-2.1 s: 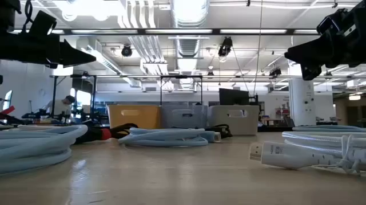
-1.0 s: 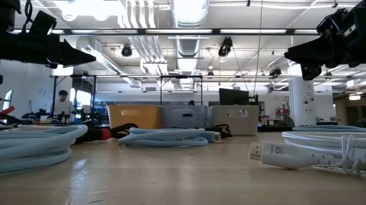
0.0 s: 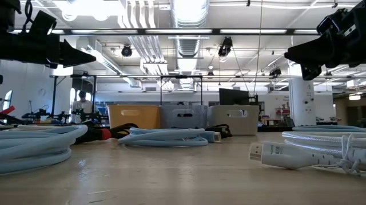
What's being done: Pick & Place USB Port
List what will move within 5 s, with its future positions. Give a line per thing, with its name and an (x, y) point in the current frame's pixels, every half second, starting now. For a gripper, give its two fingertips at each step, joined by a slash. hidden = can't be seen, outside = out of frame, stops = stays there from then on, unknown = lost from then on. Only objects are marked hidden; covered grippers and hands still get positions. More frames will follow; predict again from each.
robot's left gripper: (93, 64)/(94, 64) (93, 64)/(94, 64) (93, 64)/(94, 64) (93, 64)/(94, 64) (93, 64)/(94, 64) (93, 64)/(94, 64) (93, 64)/(94, 64) (93, 64)/(95, 63) (95, 61)/(94, 56) (95, 50)/(93, 43) (102, 51)/(100, 43)
robot's right gripper: (287, 53)/(285, 56) (287, 53)/(285, 56) (287, 53)/(285, 56) (287, 53)/(285, 56) (287, 53)/(285, 56) (287, 53)/(285, 56) (287, 53)/(285, 56) (287, 47)/(284, 49) (289, 28)/(284, 33) (287, 32)/(281, 40) (281, 32)/(276, 40)

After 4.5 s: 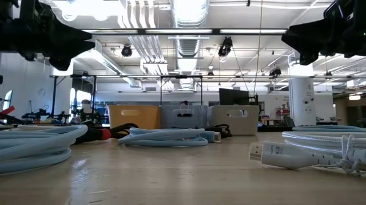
black cable with red strap: (103, 133) (103, 133) (103, 133) (103, 133) (103, 133) (103, 133) (103, 133) (103, 132) (108, 122) (124, 104) (145, 85)
robot's left gripper: (95, 50)/(93, 43) (102, 51)/(100, 43) (109, 53)/(108, 45) (116, 65)/(117, 58) (115, 96)/(118, 91) (118, 113)/(124, 110) (116, 129)/(123, 128) (121, 135)/(125, 135) (131, 123)/(132, 123) (160, 89)/(161, 88) (166, 76)/(168, 75)
robot's right gripper: (287, 32)/(281, 40) (281, 32)/(276, 40) (272, 18)/(268, 27) (253, 26)/(250, 34) (237, 39)/(235, 46) (231, 49)/(230, 55) (230, 49)/(229, 55) (231, 52)/(229, 58) (234, 67)/(233, 72) (231, 72)/(230, 76) (231, 73)/(229, 77)

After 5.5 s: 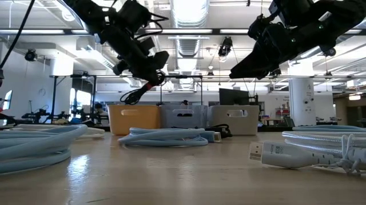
robot's left gripper: (155, 81)/(156, 81) (149, 87)/(150, 87) (147, 109)/(148, 109) (143, 123)/(144, 123) (141, 123)/(145, 124) (142, 108)/(148, 110) (153, 84)/(159, 85) (163, 70)/(166, 69) (159, 76)/(160, 76) (157, 85)/(158, 85) (157, 84)/(157, 85)
robot's right gripper: (231, 73)/(229, 77) (230, 73)/(229, 77) (230, 73)/(229, 77) (231, 73)/(229, 77) (231, 73)/(229, 77) (230, 73)/(229, 77) (231, 73)/(229, 77) (231, 73)/(229, 77) (225, 95)/(224, 98) (209, 122)/(210, 122) (211, 130)/(213, 128)

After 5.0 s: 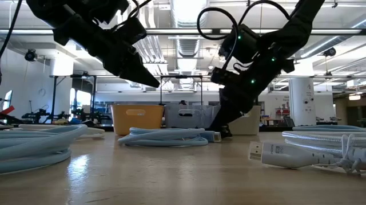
bundled black cable: (202, 132) (201, 131) (201, 131) (193, 124) (178, 107) (170, 98) (167, 96) (164, 93) (163, 92) (161, 88) (158, 83)
robot's left gripper: (157, 84)/(157, 85) (157, 84)/(157, 85) (157, 84)/(157, 85) (157, 85)/(158, 85) (158, 86)/(157, 87) (152, 93)/(151, 94) (152, 93)/(151, 94) (152, 93)/(152, 94) (152, 94)/(151, 95) (152, 91)/(152, 92) (155, 76)/(157, 77)
robot's right gripper: (211, 130)/(213, 128) (215, 133)/(217, 132) (216, 134)/(217, 133) (206, 123)/(207, 123) (189, 102)/(190, 102) (184, 95)/(185, 95) (177, 84)/(178, 85) (178, 85)/(178, 85) (183, 89)/(185, 90) (215, 92)/(216, 93) (224, 97)/(225, 98)

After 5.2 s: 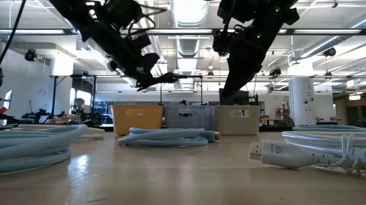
bundled black cable: (157, 81) (145, 99) hidden hidden hidden hidden hidden hidden hidden hidden hidden
robot's left gripper: (150, 82)/(152, 83) (138, 99)/(140, 99) (129, 109)/(131, 108) (127, 113)/(130, 112) (126, 112)/(131, 112) (131, 108)/(136, 107) (134, 99)/(138, 98) (134, 96)/(139, 95) stops
robot's right gripper: (224, 97)/(225, 98) (224, 97)/(225, 98) (224, 97)/(225, 98) (223, 96)/(224, 97) (223, 96)/(223, 97) (222, 96)/(222, 97) (237, 102)/(237, 103) (307, 99)/(299, 101) outside outside outside

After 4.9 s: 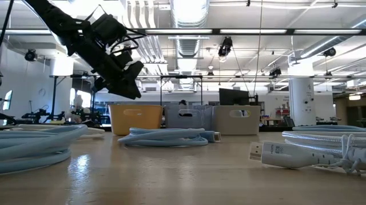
looped black cable with large plugs: hidden hidden hidden hidden hidden (283, 17) (233, 35) (202, 47) (202, 50) (200, 60) (197, 68)
robot's left gripper: (134, 96)/(139, 95) (134, 96)/(139, 95) (134, 96)/(139, 95) (134, 96)/(139, 95) (156, 79)/(158, 76) (166, 63)/(166, 60) (175, 56)/(175, 51) (191, 55)/(192, 46) (195, 50)/(197, 43) (195, 49)/(196, 47) (194, 58)/(194, 58)
robot's right gripper: outside outside outside outside outside (253, 15)/(253, 15) (211, 37)/(211, 37) (198, 51)/(198, 51) (199, 53)/(199, 53) (198, 52)/(199, 53) (200, 41)/(202, 43)

